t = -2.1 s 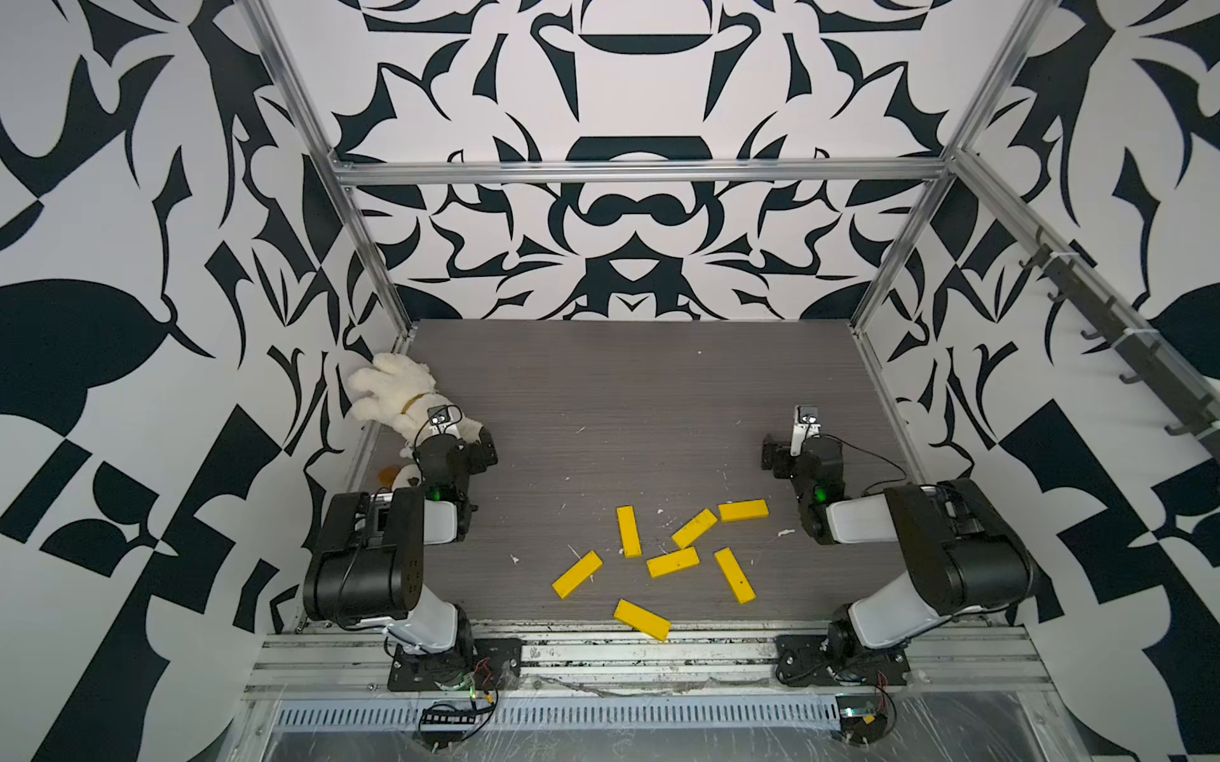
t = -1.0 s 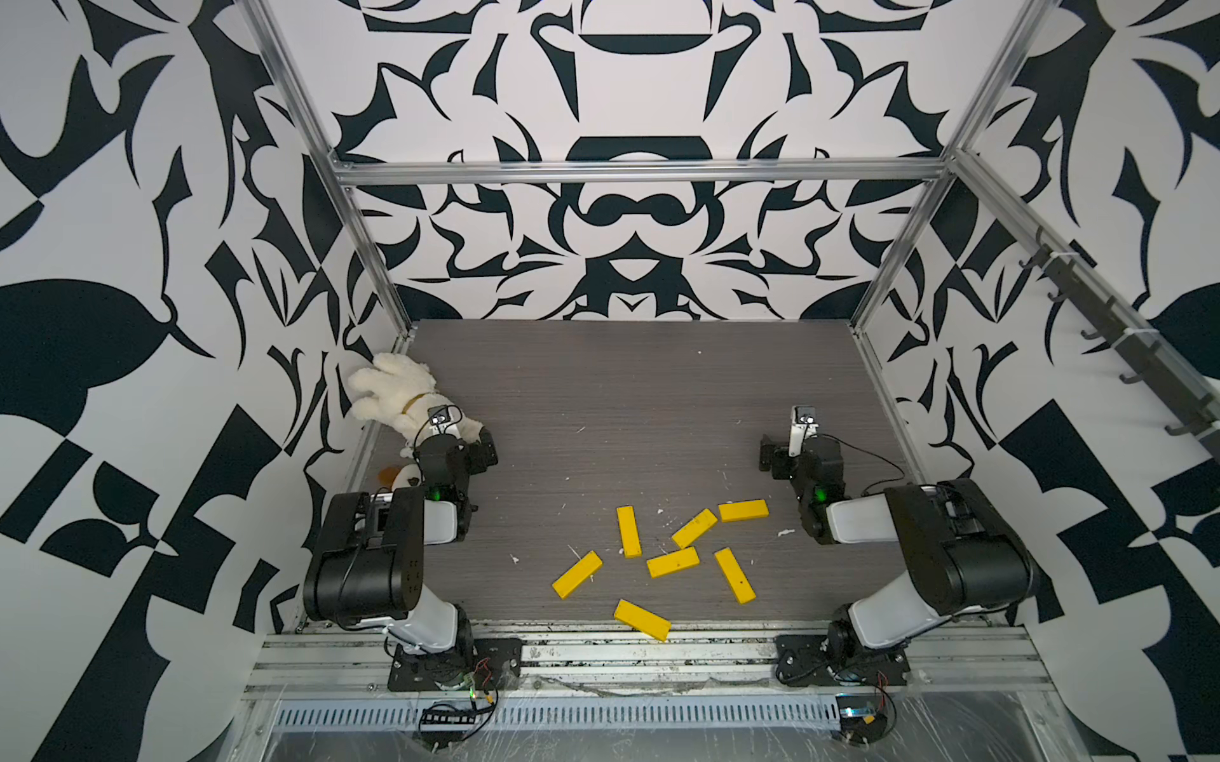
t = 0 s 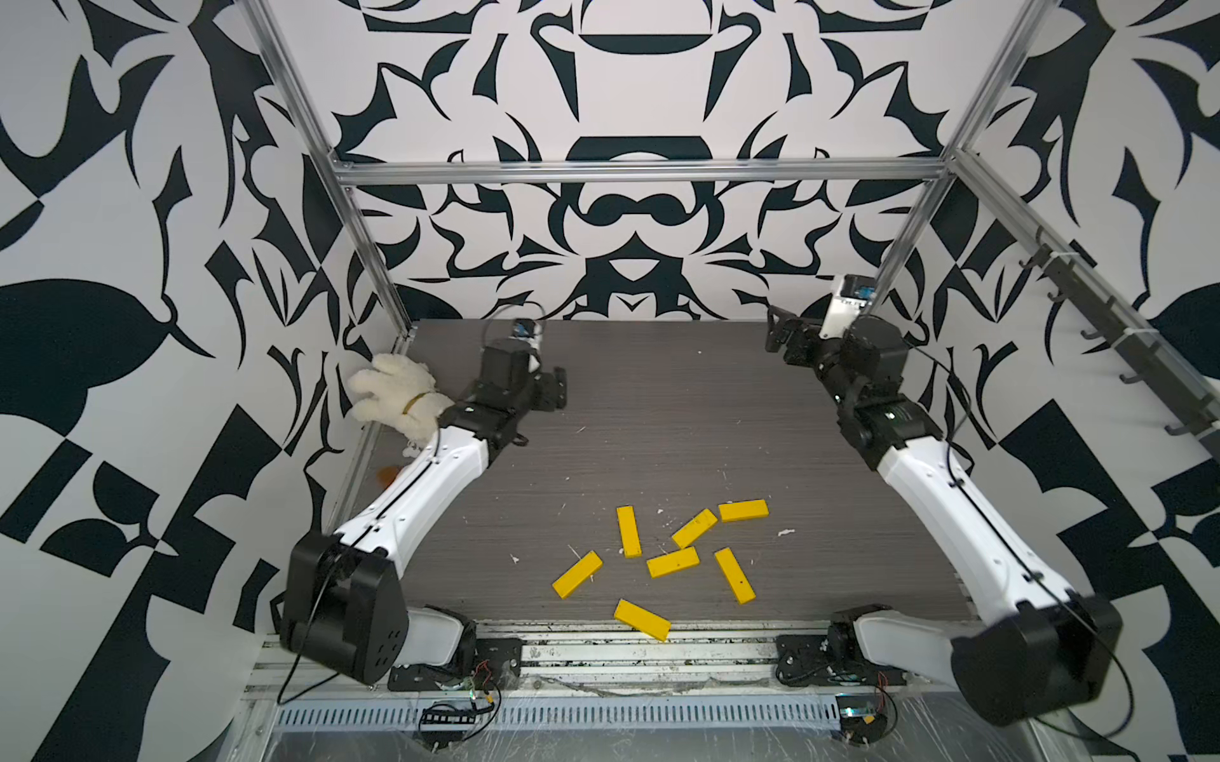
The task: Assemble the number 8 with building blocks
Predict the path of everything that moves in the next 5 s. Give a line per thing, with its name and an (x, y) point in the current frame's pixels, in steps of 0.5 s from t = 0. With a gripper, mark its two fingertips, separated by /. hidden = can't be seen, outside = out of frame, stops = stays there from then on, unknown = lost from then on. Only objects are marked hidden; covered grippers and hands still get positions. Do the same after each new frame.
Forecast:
yellow block: (629, 531) (629, 531) (631, 531) (633, 531) (629, 522) (610, 504) (601, 499) stops
robot's left gripper: (529, 373)/(567, 376) (614, 460)/(646, 465) (604, 514)/(635, 516) (619, 535)/(643, 532) (620, 520)/(635, 517) (598, 504)/(612, 503) (593, 500)/(616, 499) (575, 484)/(622, 485) (512, 464)/(558, 456) (525, 467)/(569, 461) (528, 461)/(571, 455)
robot's right gripper: (774, 310)/(825, 318) (760, 404)/(805, 411) (747, 421)/(791, 426) (748, 419)/(793, 424) (750, 421)/(794, 425) (706, 452)/(746, 446) (720, 490)/(751, 505) (723, 418)/(755, 423) (728, 496)/(739, 461) (680, 539)/(705, 498) (706, 525)/(694, 496)

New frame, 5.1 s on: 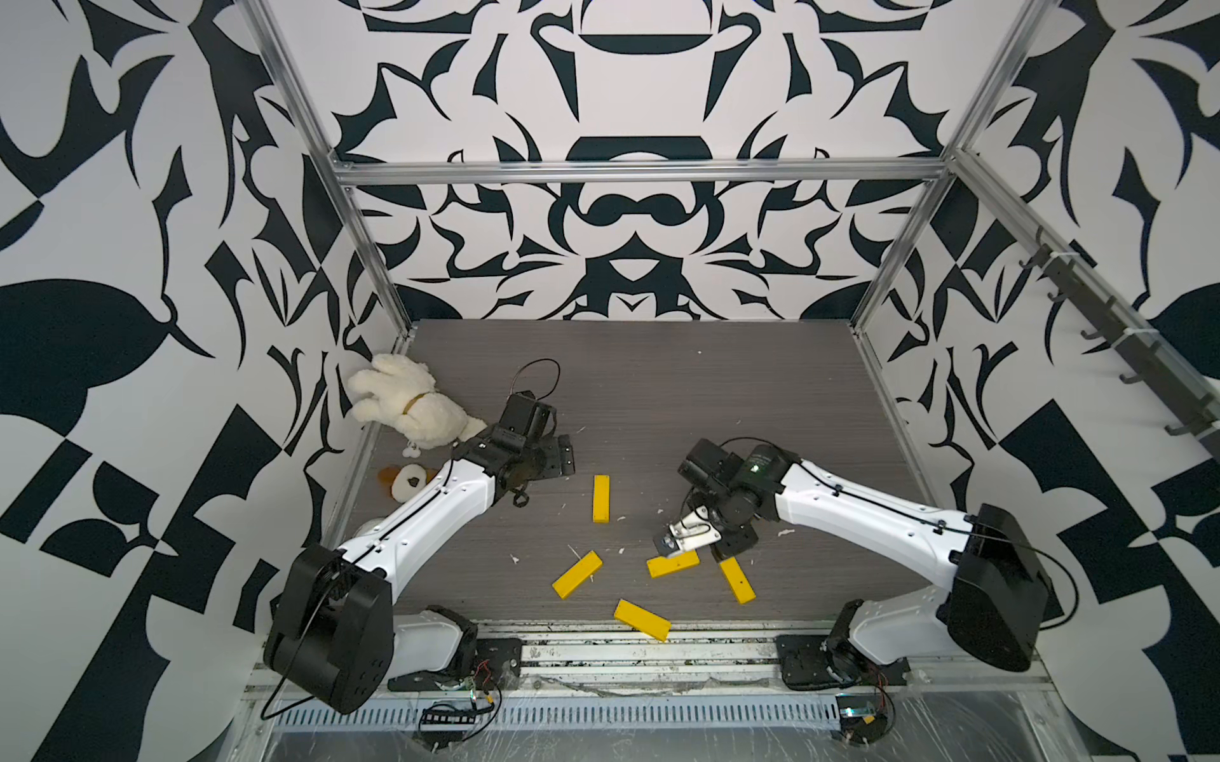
yellow block: (694, 528) (693, 527) (692, 525) (682, 512) (664, 495) (648, 484) (640, 478) stops
robot's right gripper: (715, 552)/(699, 521) (709, 556)/(693, 528) (696, 530)/(684, 506) (691, 522)/(687, 512) (660, 487)/(660, 476) (651, 493)/(652, 483) (641, 481)/(641, 471) stops

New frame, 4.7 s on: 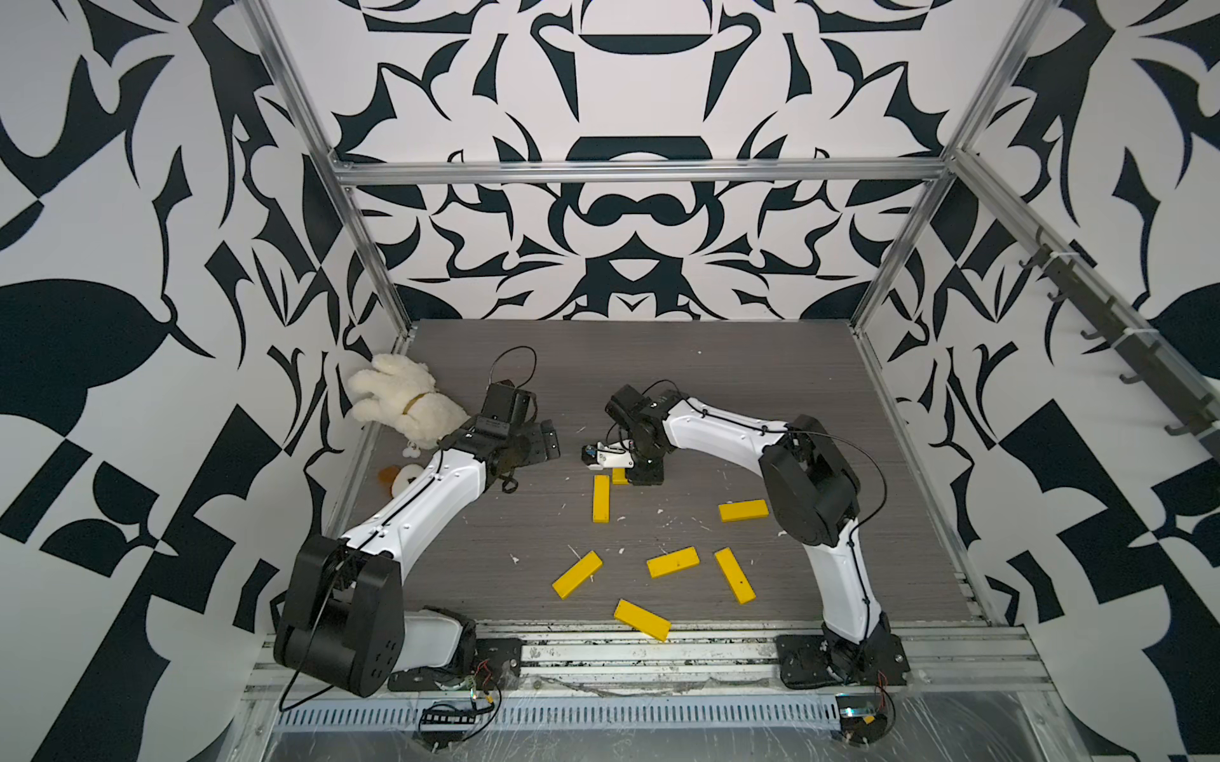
yellow block: (673, 562) (673, 562) (673, 562) (673, 562) (673, 562) (673, 562) (673, 562) (673, 562) (667, 562) (654, 548) (639, 526)
robot's right gripper: (635, 481)/(635, 471) (634, 480)/(634, 470) (633, 478)/(633, 467) (632, 482)/(632, 471) (632, 499)/(633, 456) (639, 462)/(645, 414) (652, 490)/(670, 445) (677, 567)/(684, 525) (667, 579)/(667, 559) (640, 551)/(639, 537) (635, 533)/(635, 520)

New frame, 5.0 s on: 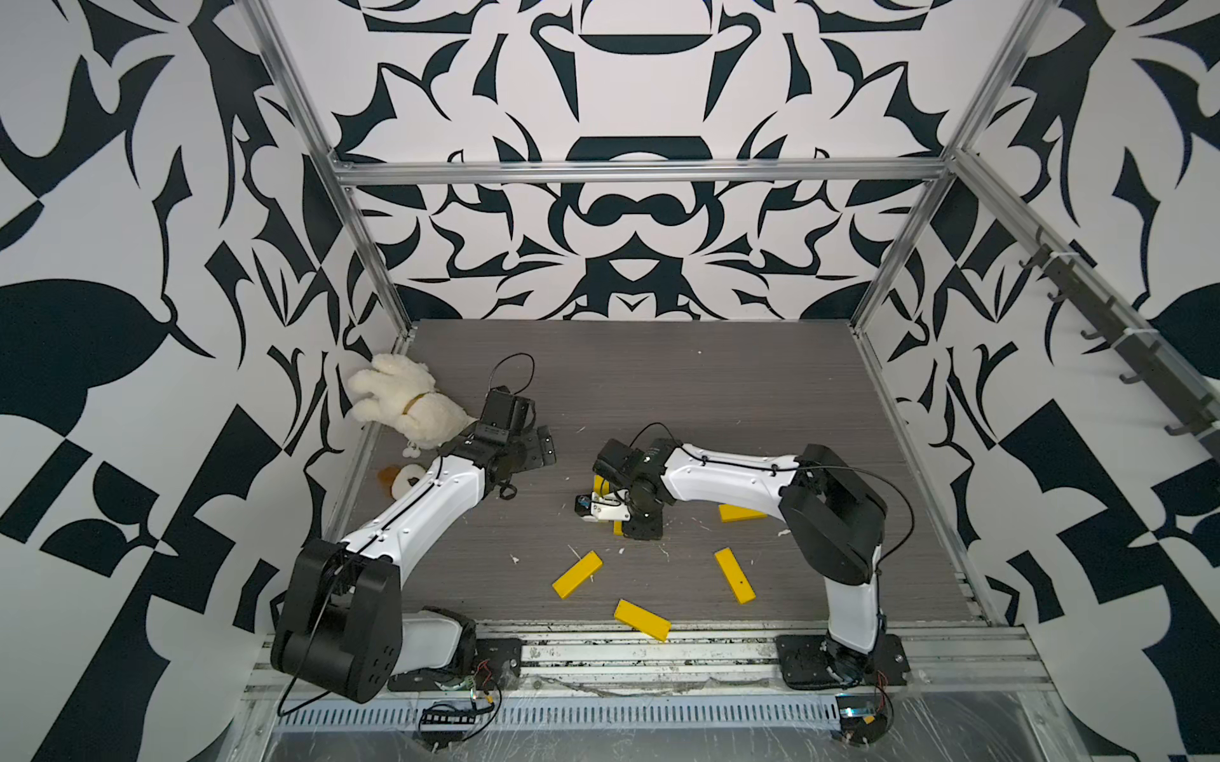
robot's left gripper: (502, 454)/(547, 444) (501, 454)/(547, 443) (500, 452)/(546, 442) (500, 451)/(546, 441) (494, 449)/(541, 437) (508, 475)/(554, 470) (534, 534)/(578, 546) (552, 571)/(591, 585) (574, 577)/(596, 582) (577, 572)/(594, 572) (584, 564)/(601, 564)
robot's right gripper: (635, 533)/(635, 520) (631, 532)/(631, 519) (630, 531)/(630, 518) (632, 534)/(632, 512) (630, 526)/(630, 493) (663, 468)/(687, 436) (712, 464)/(748, 444) (714, 473)/(750, 454) (713, 464)/(751, 445) (720, 462)/(758, 443) (724, 456)/(762, 441)

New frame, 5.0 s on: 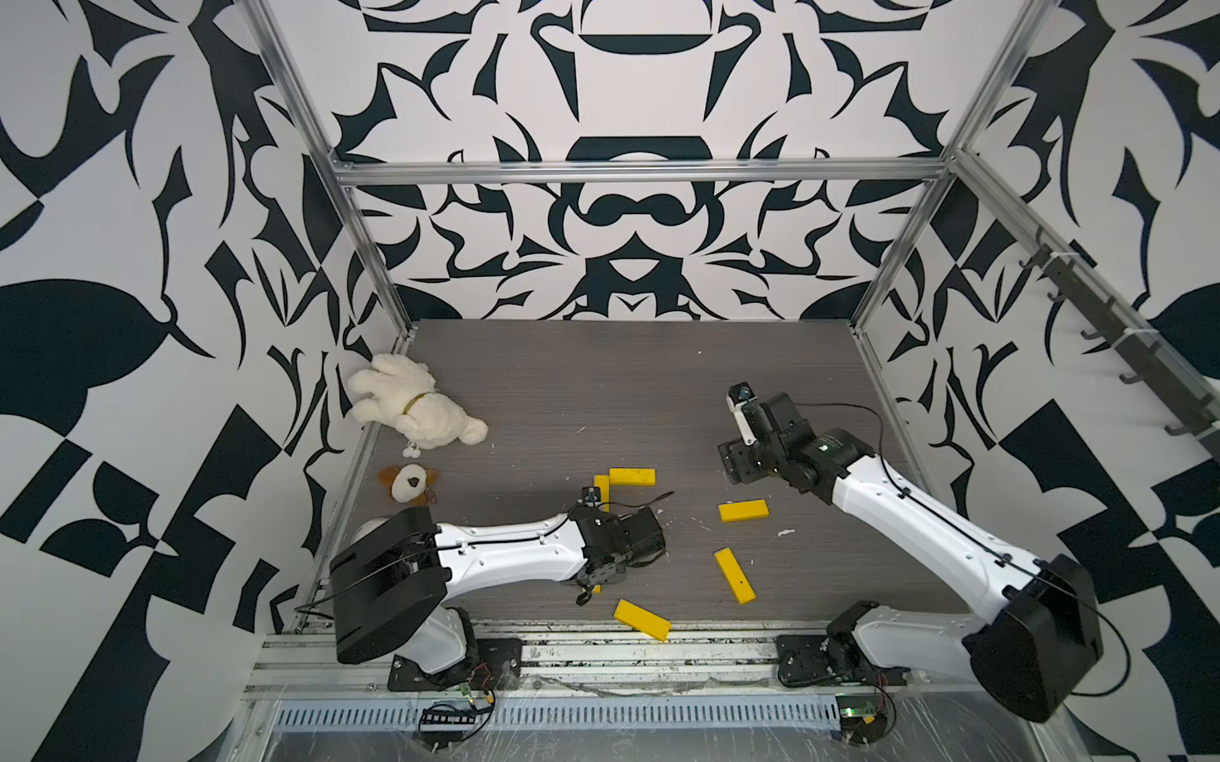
robot's left gripper: (584, 565)/(601, 564) (584, 567)/(600, 568) (592, 557)/(608, 559) (585, 554)/(601, 556) (590, 549)/(605, 550) (590, 548)/(607, 549) (589, 546)/(612, 548) (568, 542)/(619, 545) (516, 447)/(573, 439) (507, 434)/(560, 431) (504, 434)/(556, 429)
robot's right gripper: (725, 455)/(764, 441) (720, 459)/(756, 448) (717, 456)/(753, 444) (717, 457)/(753, 444) (717, 457)/(752, 445) (717, 458)/(752, 445) (718, 463)/(753, 450) (715, 465)/(750, 452) (728, 501)/(764, 499) (723, 524)/(754, 541) (739, 513)/(759, 538)

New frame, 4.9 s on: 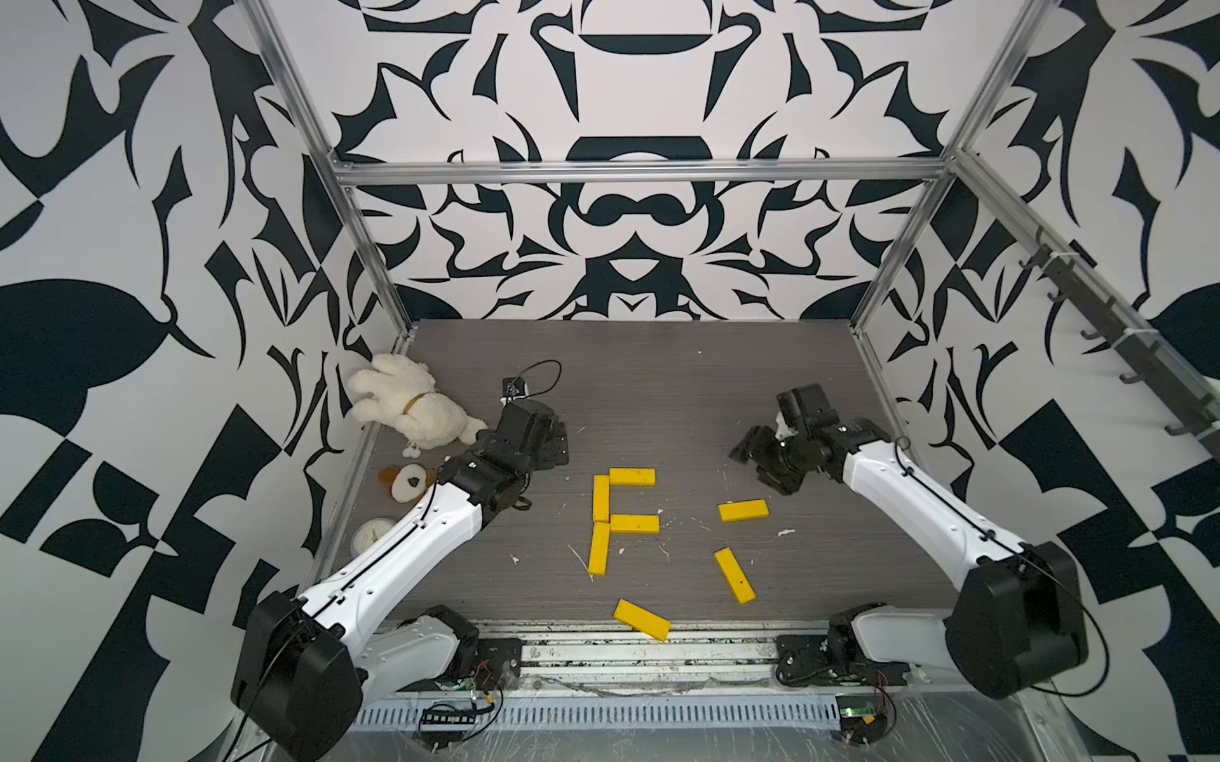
yellow block: (743, 511) (743, 511) (743, 511) (742, 504) (737, 486) (716, 458) (679, 499) (682, 514) stops
robot's right gripper: (731, 459)/(757, 479) (753, 510)/(762, 542) (738, 511)/(743, 540) (748, 504)/(754, 530) (742, 492)/(745, 498) (707, 438)/(713, 440) (673, 495)/(683, 498) (685, 501)/(707, 502) (682, 507)/(706, 503) (671, 517)/(696, 513) (677, 521)/(688, 520)

